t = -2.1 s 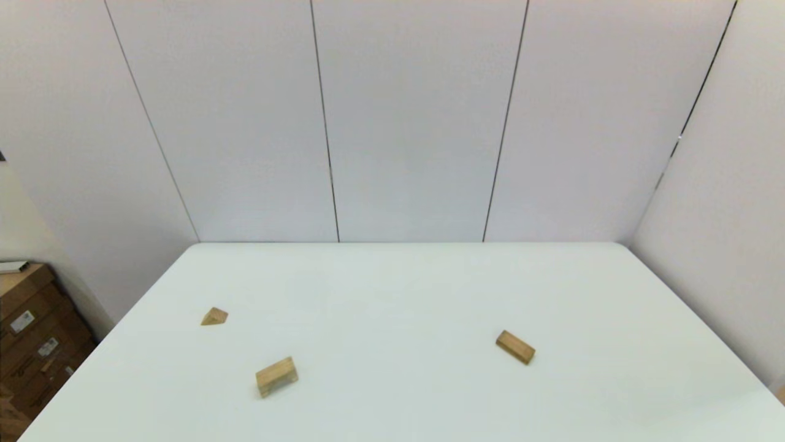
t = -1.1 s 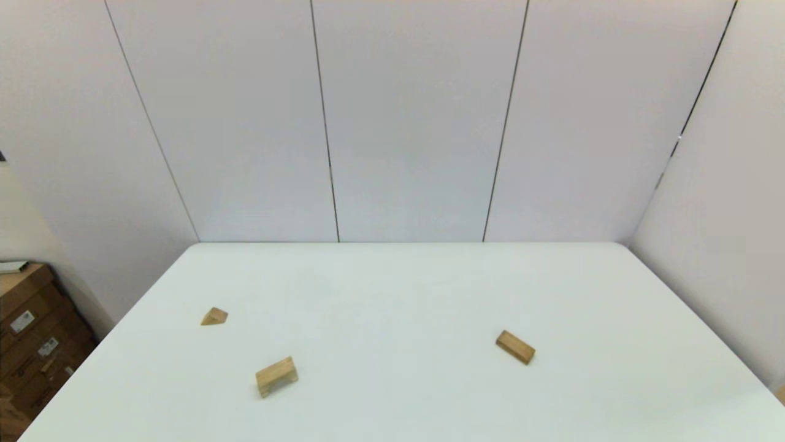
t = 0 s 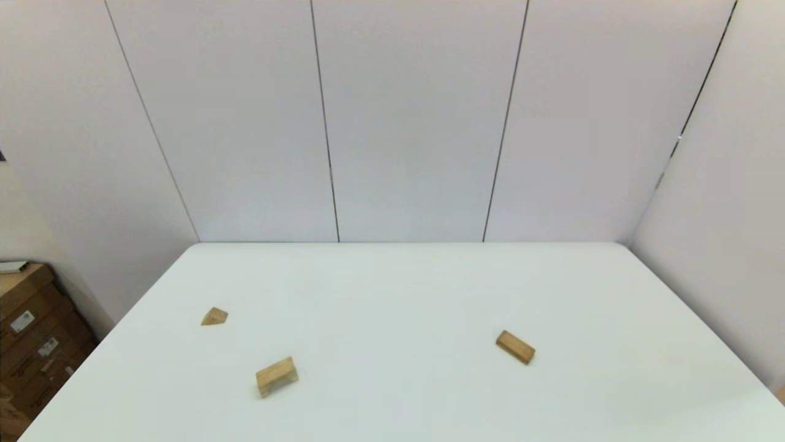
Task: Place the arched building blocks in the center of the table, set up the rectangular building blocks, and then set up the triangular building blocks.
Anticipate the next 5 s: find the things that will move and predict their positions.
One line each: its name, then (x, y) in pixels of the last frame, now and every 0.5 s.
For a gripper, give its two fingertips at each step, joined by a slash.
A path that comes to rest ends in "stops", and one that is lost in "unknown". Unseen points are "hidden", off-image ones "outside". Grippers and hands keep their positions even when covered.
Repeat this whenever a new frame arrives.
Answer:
arched wooden block: (276, 377) (276, 377) (276, 377) (276, 377) (276, 377) (276, 377) (276, 377) (276, 377) (280, 375) (284, 372) (315, 350)
robot's left gripper: outside outside (100, 388)/(151, 433) (203, 342)/(240, 378) (237, 339)/(269, 371) (249, 348)/(280, 381) (252, 354)/(281, 389) (261, 356)/(287, 391) (273, 370)/(280, 380) (282, 364)/(289, 373) (316, 342)/(321, 353)

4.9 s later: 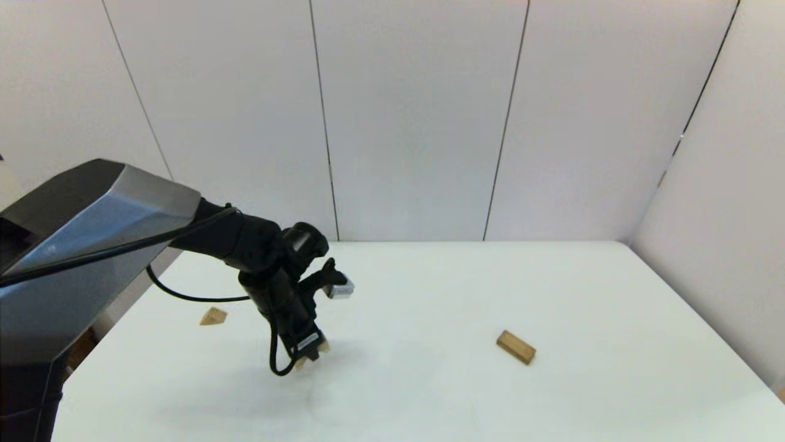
arched wooden block: (310, 351) (345, 344) (389, 355) (402, 365) (408, 374) (409, 376) stops
robot's left gripper: (311, 344)/(317, 355) (346, 340)/(349, 351) (393, 349)/(395, 362) (407, 367)/(408, 381) (410, 367)/(410, 381) (409, 370)/(409, 384) (404, 371)/(405, 385) (403, 371)/(403, 385) (402, 361)/(403, 395) (394, 336)/(400, 382) (349, 268)/(364, 314)

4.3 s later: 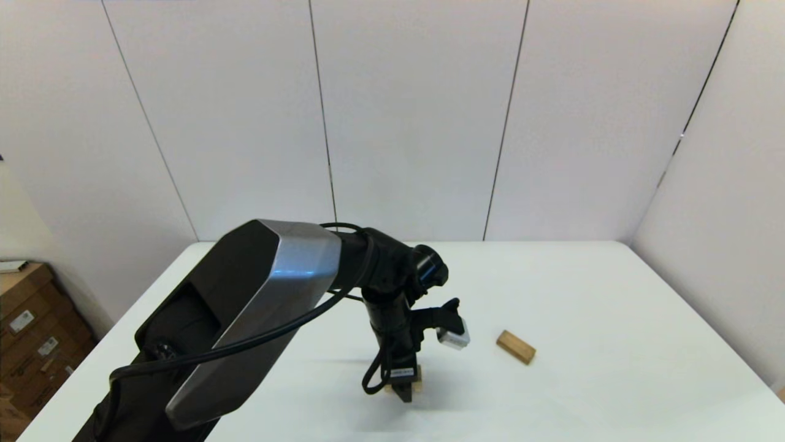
robot's left gripper: (401, 351)/(405, 395) (371, 292)/(383, 338) (274, 229)/(303, 279) outside/(14, 329) outside outside outside outside outside outside outside

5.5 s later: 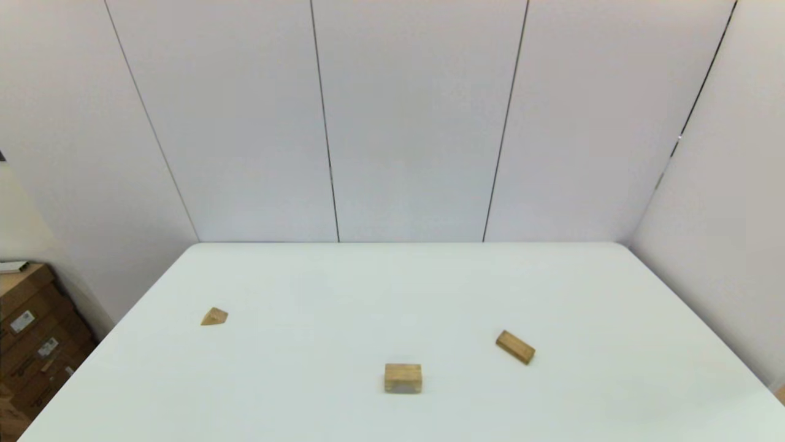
robot's right gripper: outside outside outside outside outside outside/(782, 407) outside/(773, 411) outside/(771, 415) outside/(776, 412) outside/(761, 402) (648, 398)/(699, 365)

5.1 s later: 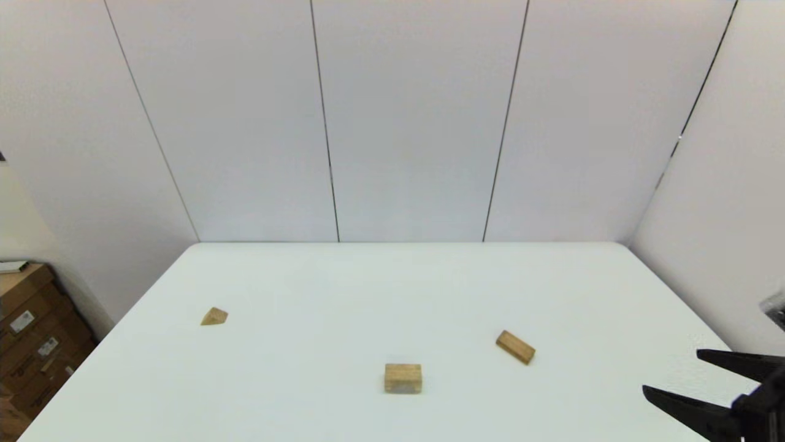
robot's right gripper: (640, 392)/(690, 360) (591, 374)/(634, 348) (563, 370)/(602, 346) (538, 360)/(572, 334) (524, 368)/(545, 332) (505, 363)/(526, 330) (504, 361)/(526, 328) (505, 366)/(524, 332) (504, 367)/(523, 332) (509, 360)/(522, 336) (512, 352)/(517, 344)

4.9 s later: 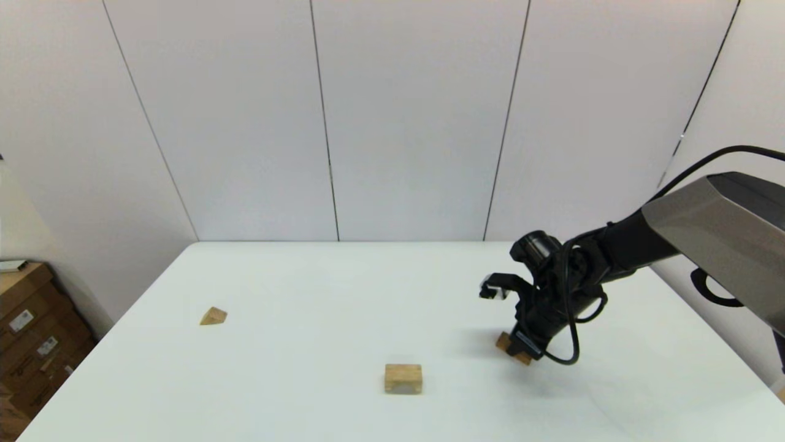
rectangular wooden block: (515, 349) (511, 338) (486, 337) (444, 351) (421, 360) (410, 366) stops
robot's right gripper: (512, 352)/(516, 344) (511, 342)/(515, 334) (483, 342)/(484, 331) (440, 361)/(440, 347) (411, 373)/(410, 359) (404, 380)/(403, 366) stops

